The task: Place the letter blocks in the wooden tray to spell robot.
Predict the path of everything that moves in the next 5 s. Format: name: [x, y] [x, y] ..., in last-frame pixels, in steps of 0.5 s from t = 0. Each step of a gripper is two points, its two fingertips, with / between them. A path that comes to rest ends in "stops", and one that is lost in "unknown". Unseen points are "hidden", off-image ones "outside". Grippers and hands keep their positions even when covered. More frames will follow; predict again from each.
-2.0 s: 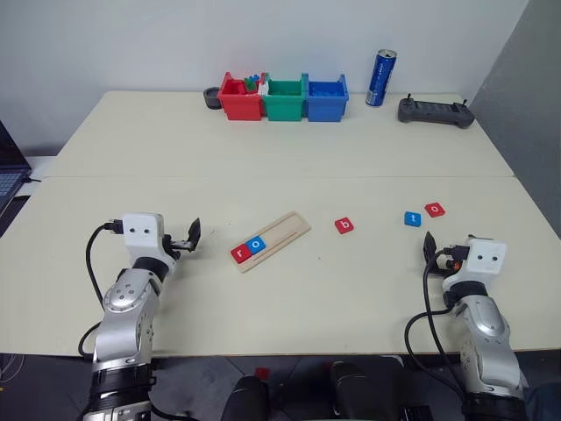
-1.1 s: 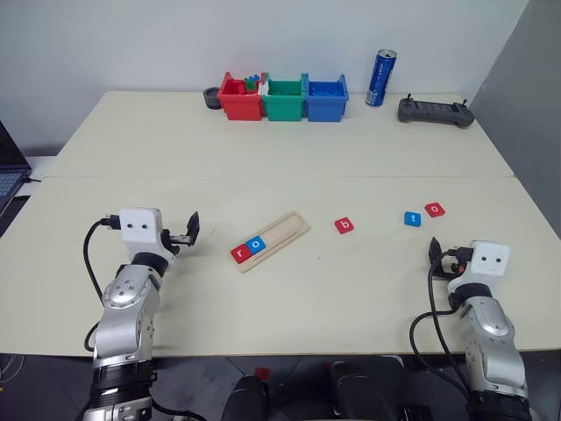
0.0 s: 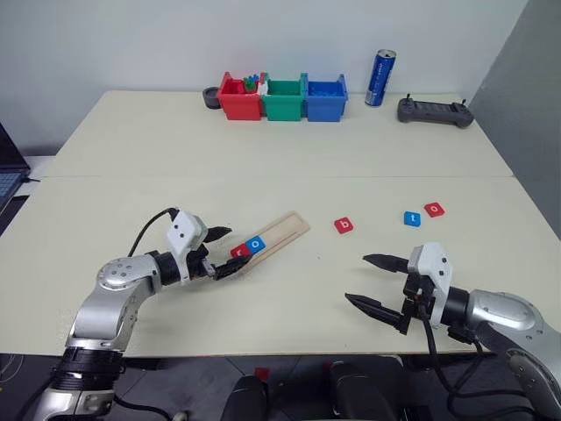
wooden tray: [271, 241] [271, 241] [272, 241] [279, 256] [315, 279] [317, 281] stops
red letter r block: [241, 253] [242, 253] [242, 253] [246, 264] [279, 276] stops
blue letter o block: [255, 245] [256, 245] [256, 245] [263, 257] [296, 276] [299, 278] stops
left gripper: [232, 230]/[253, 255] [235, 237]/[254, 264] [238, 243]/[255, 272] [244, 253]/[253, 283] [281, 262]/[278, 296] [284, 264]/[279, 300] [285, 265]/[278, 303] [263, 247]/[263, 286] [251, 246]/[256, 283] [256, 243]/[264, 282] [257, 242]/[265, 282]
right gripper: [345, 294]/[362, 258] [341, 298]/[358, 260] [337, 300]/[355, 261] [352, 309]/[366, 268] [380, 317]/[395, 275] [380, 319]/[395, 277] [380, 318]/[394, 277] [362, 275]/[385, 239] [380, 239]/[418, 215] [401, 232]/[445, 207] [419, 235]/[465, 209]

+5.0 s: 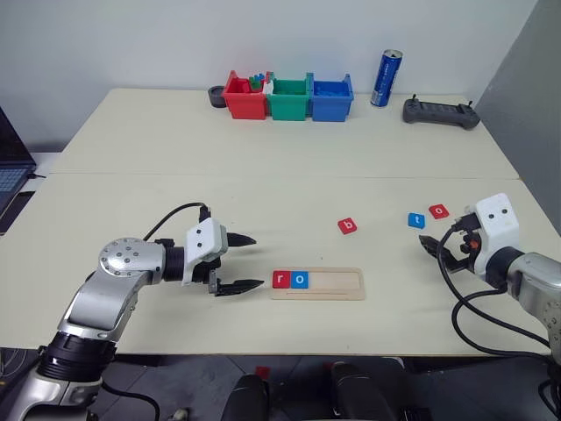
red letter b block: [347, 225] [347, 225] [346, 225] [344, 225] [343, 225] [349, 232] [387, 262] [392, 278] stops
left gripper: [257, 242]/[265, 282] [259, 243]/[266, 282] [259, 241]/[267, 280] [255, 239]/[264, 277] [248, 247]/[254, 288] [242, 261]/[245, 304] [245, 269]/[243, 314] [254, 263]/[251, 307] [257, 262]/[254, 306] [259, 266]/[255, 312] [260, 267]/[256, 312]
right gripper: [419, 235]/[465, 209] [421, 236]/[468, 209] [401, 231]/[443, 208] [359, 222]/[388, 205] [342, 229]/[362, 212] [341, 239]/[353, 225] [380, 269]/[394, 257] [380, 275]/[400, 263] [370, 255]/[400, 235] [383, 292]/[395, 255] [383, 295]/[388, 265]

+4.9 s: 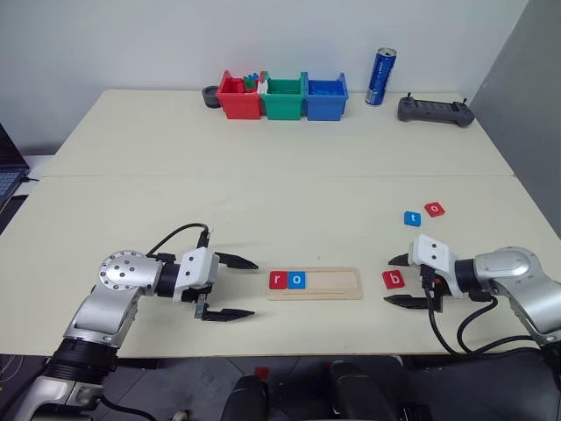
red letter b block: [393, 279] [386, 277] [337, 273] [323, 277] [319, 279] [317, 279] [316, 279] stops
left gripper: [259, 268]/[255, 313] [263, 263]/[260, 308] [262, 255]/[261, 300] [264, 256]/[262, 301] [265, 255]/[264, 299] [262, 254]/[262, 298] [261, 254]/[261, 298] [261, 254]/[261, 298] [260, 254]/[261, 298] [261, 250]/[261, 293] [261, 250]/[262, 293]
right gripper: [383, 298]/[388, 263] [372, 285]/[374, 269] [324, 282]/[325, 265] [310, 285]/[312, 265] [309, 287]/[313, 251] [327, 281]/[329, 269] [325, 281]/[327, 277] [325, 272]/[327, 268] [364, 235]/[386, 219] [411, 203]/[449, 198] [423, 205]/[452, 200]

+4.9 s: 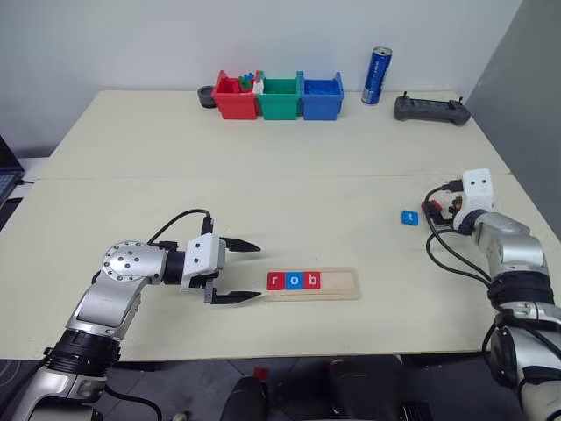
red letter o block: [431, 207] [433, 210] [435, 214] [427, 229] [398, 261] [386, 275] [386, 275] [383, 274] [363, 266] [345, 274] [333, 279]
right gripper: [422, 203]/[452, 199] [425, 210]/[450, 204] [427, 216]/[447, 210] [418, 232]/[437, 223] [385, 252]/[412, 246] [369, 255]/[400, 243] [373, 276]/[390, 252] [374, 285]/[381, 259] [358, 276]/[362, 257] [341, 284]/[342, 264] [329, 288]/[329, 268]

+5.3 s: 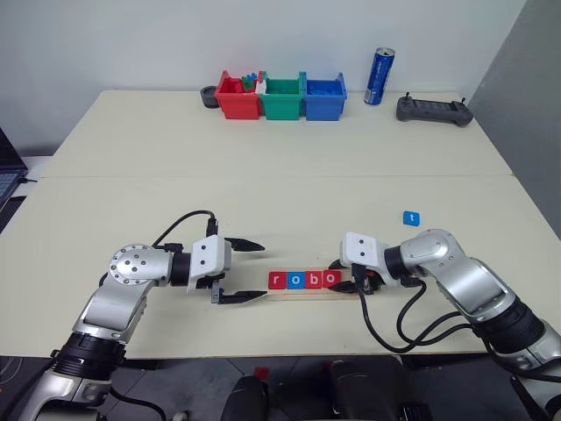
blue letter t block: [411, 218] [412, 218] [412, 218] [412, 218] [412, 218] hidden [410, 218] [407, 217] [406, 217] [412, 231] [403, 255]
right gripper: [328, 288]/[328, 268] [330, 288]/[330, 258] [337, 282]/[337, 268] [334, 281]/[336, 273] [339, 273]/[343, 265] [376, 237]/[396, 224] [400, 216]/[434, 214] [395, 218]/[420, 216] [397, 219]/[416, 217] [403, 232]/[422, 230] [391, 240]/[423, 236]

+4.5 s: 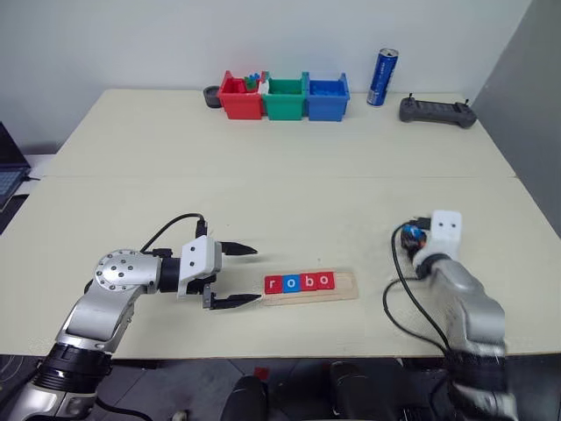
blue letter t block: [412, 231] [403, 255] [396, 274] [394, 274] [393, 274] [361, 273] [346, 277] [344, 278] stops
left gripper: [258, 253]/[261, 296] [260, 250]/[263, 294] [262, 248]/[264, 292] [261, 252]/[262, 296] [259, 255]/[260, 299] [255, 259]/[254, 303] [252, 262]/[251, 306] [252, 261]/[252, 306] [254, 259]/[254, 303] stops
right gripper: [403, 232]/[422, 230] [391, 240]/[423, 236] [374, 242]/[415, 236] [381, 262]/[404, 250] [387, 282]/[393, 265] [357, 282]/[359, 264] [343, 287]/[343, 267] [343, 286]/[345, 269] [347, 284]/[349, 273] [352, 281]/[354, 276] [349, 282]/[351, 277]

